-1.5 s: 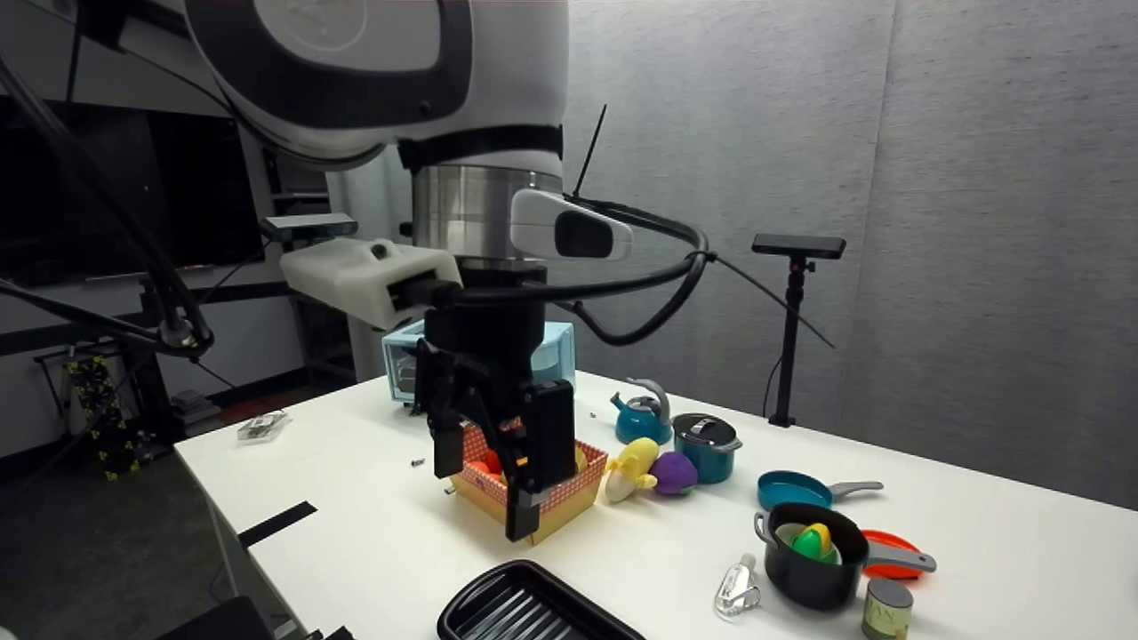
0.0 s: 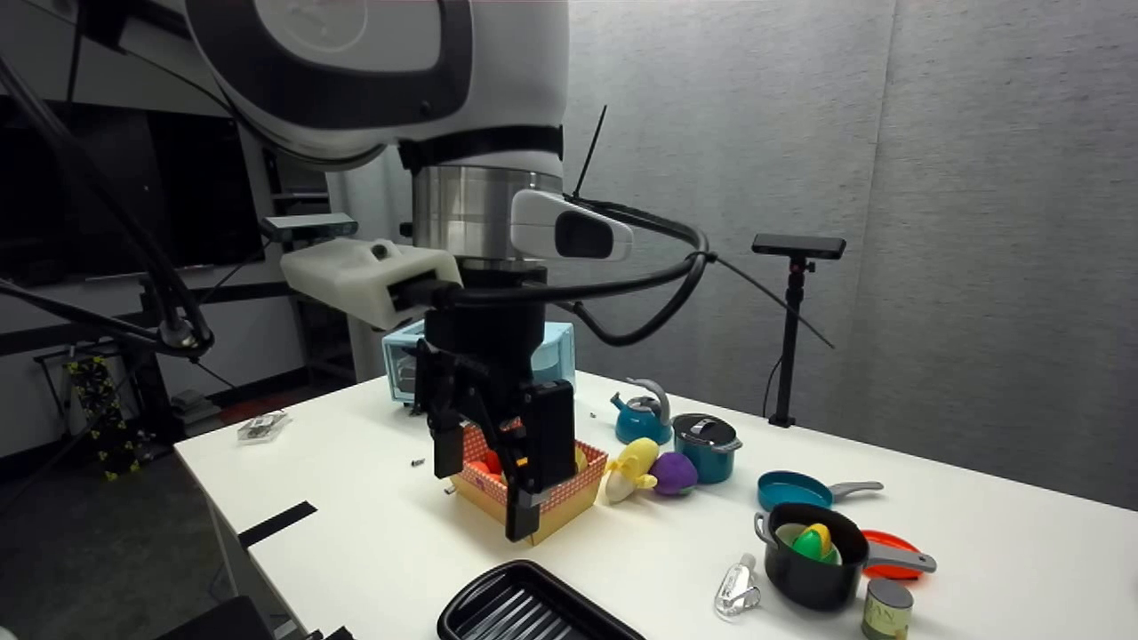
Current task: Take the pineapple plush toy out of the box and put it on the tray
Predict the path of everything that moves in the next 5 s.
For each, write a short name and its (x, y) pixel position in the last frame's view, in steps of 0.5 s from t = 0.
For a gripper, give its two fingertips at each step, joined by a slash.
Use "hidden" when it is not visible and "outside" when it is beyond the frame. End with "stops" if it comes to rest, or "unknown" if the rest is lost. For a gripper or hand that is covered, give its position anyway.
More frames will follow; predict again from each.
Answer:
gripper: (521, 533)/(453, 478) (521, 533)/(453, 478) (523, 536)/(454, 482) (559, 523)/(483, 482) (566, 487)/(489, 465) (566, 455)/(492, 448) (564, 445)/(497, 447) (555, 439)/(495, 441) (547, 435)/(492, 435) (544, 445)/(492, 442) (562, 461)/(510, 459)

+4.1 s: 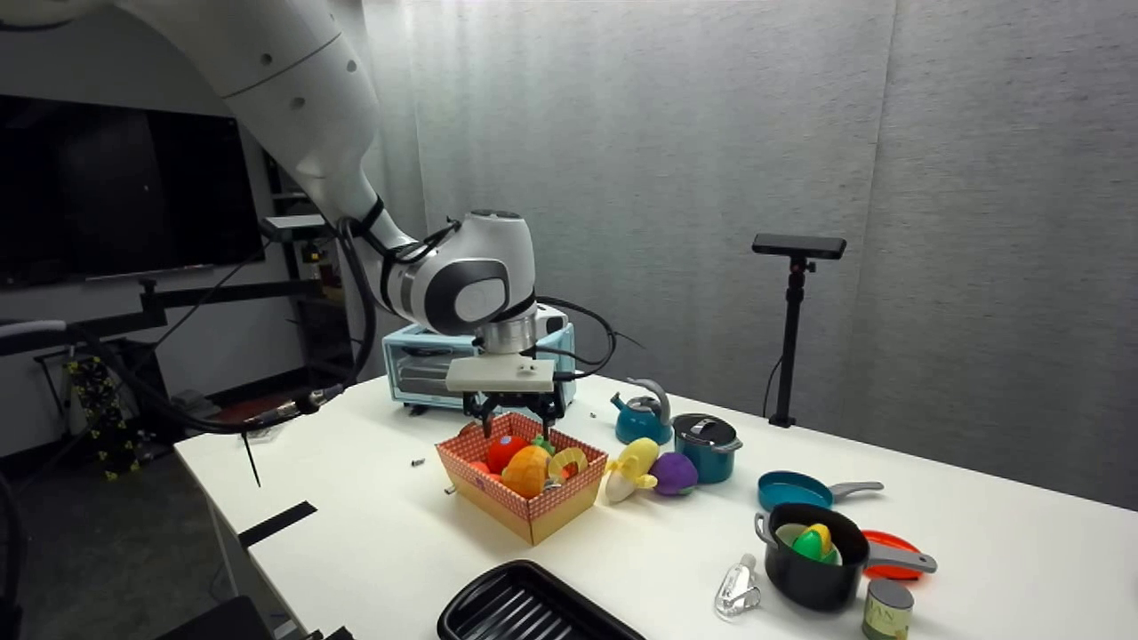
pineapple plush toy: (528, 468) (529, 469) (531, 470) (546, 476) (583, 490) (621, 507) (657, 516) (693, 524) (696, 542) (694, 561) (694, 578)
red checkered box: (523, 480) (523, 480) (523, 480) (534, 484) (569, 499) (605, 514) (640, 522) (676, 530) (692, 544) (702, 560) (709, 574)
red tomato plush toy: (507, 455) (505, 456) (503, 457) (512, 460) (547, 469) (582, 481) (614, 487) (646, 493) (664, 503) (674, 516) (678, 534)
black pot with grey handle: (818, 558) (818, 558) (818, 558) (818, 558) (818, 558) (820, 558) (829, 558) (837, 558) stops
toy corn: (813, 544) (813, 544) (813, 544) (813, 544) (813, 544) (816, 545) (834, 550) (852, 555) stops
small green can: (887, 610) (887, 610) (887, 610) (887, 610) (887, 610) (888, 610) (894, 612) (899, 615) (906, 616) stops
shiny silver bracket: (736, 587) (736, 587) (736, 587) (736, 587) (736, 587) (737, 588) (743, 593) (749, 598) (770, 614) (782, 624) hidden
gripper: (545, 436)/(491, 435) (546, 449)/(495, 447) (569, 466)/(518, 464) (585, 473)/(534, 469) (636, 492)/(583, 480) (683, 503)/(630, 487) (732, 519)/(678, 497) (769, 532)/(714, 505) (783, 559)/(724, 530) (777, 611)/(707, 579) (776, 634)/(701, 595)

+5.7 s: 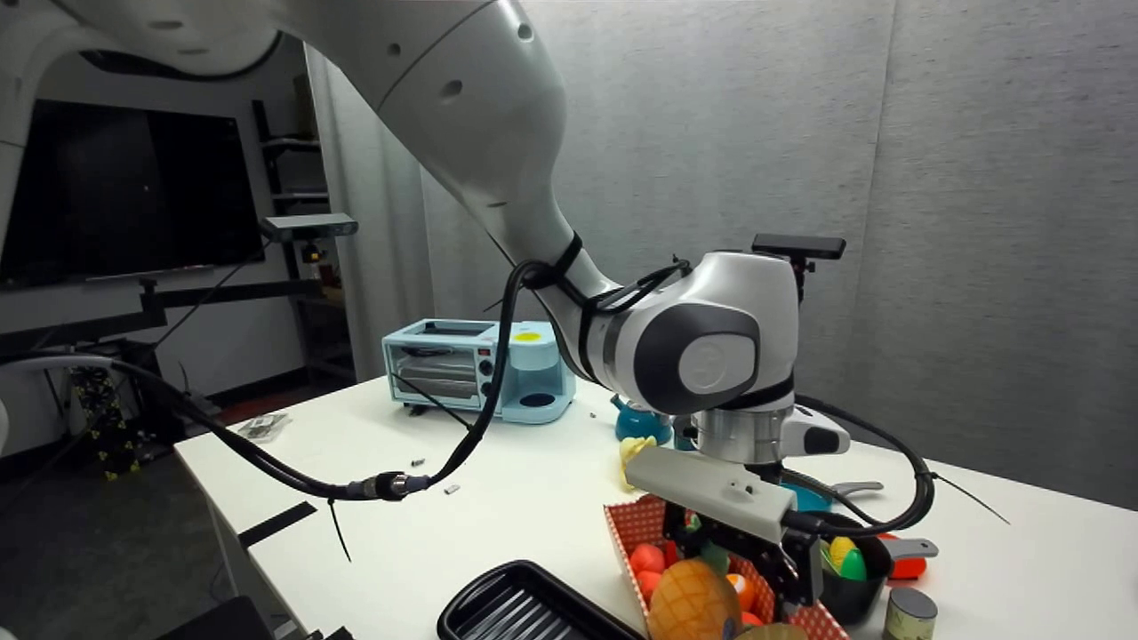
pineapple plush toy: (695, 601) (700, 628) (696, 632) (691, 630) (662, 616) (598, 583) (538, 569) (499, 592) (489, 588) (509, 600) (532, 604)
red checkered box: (718, 594) (730, 617) (731, 617) (729, 612) stops
red tomato plush toy: (683, 556) hidden hidden hidden (730, 592) stops
gripper: (776, 628)/(695, 586) outside/(699, 635) outside outside (691, 625)/(680, 621) (614, 535)/(605, 533) (554, 552)/(545, 549) (513, 575)/(504, 572) (506, 568)/(487, 565) (529, 569)/(468, 559) (527, 580)/(450, 563)

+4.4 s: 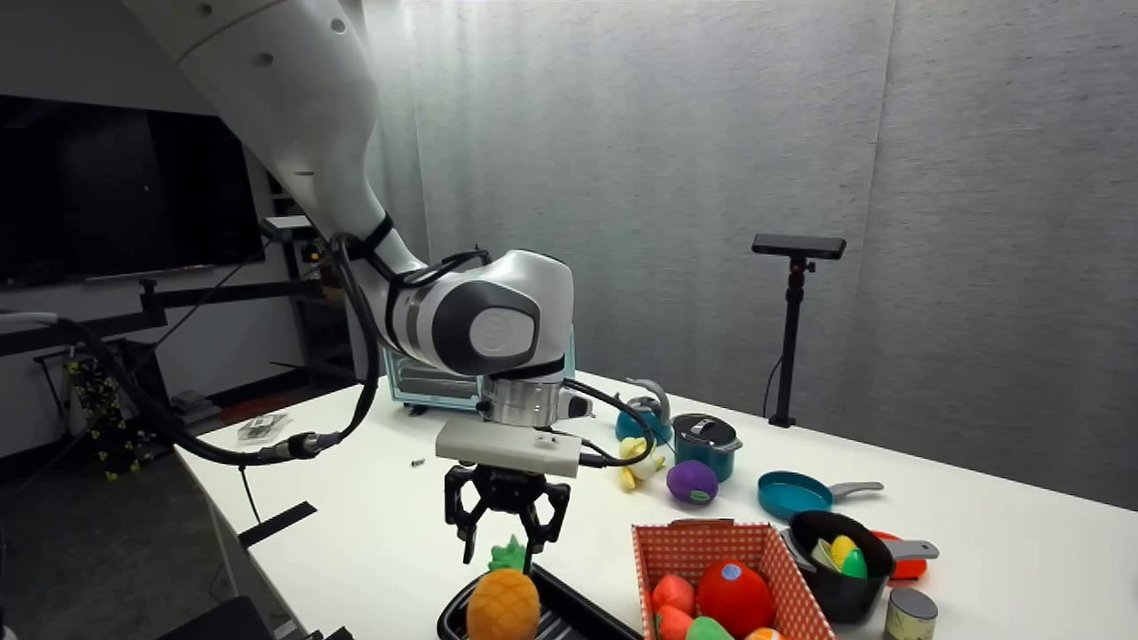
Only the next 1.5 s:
pineapple plush toy: (503, 599) (530, 604) stops

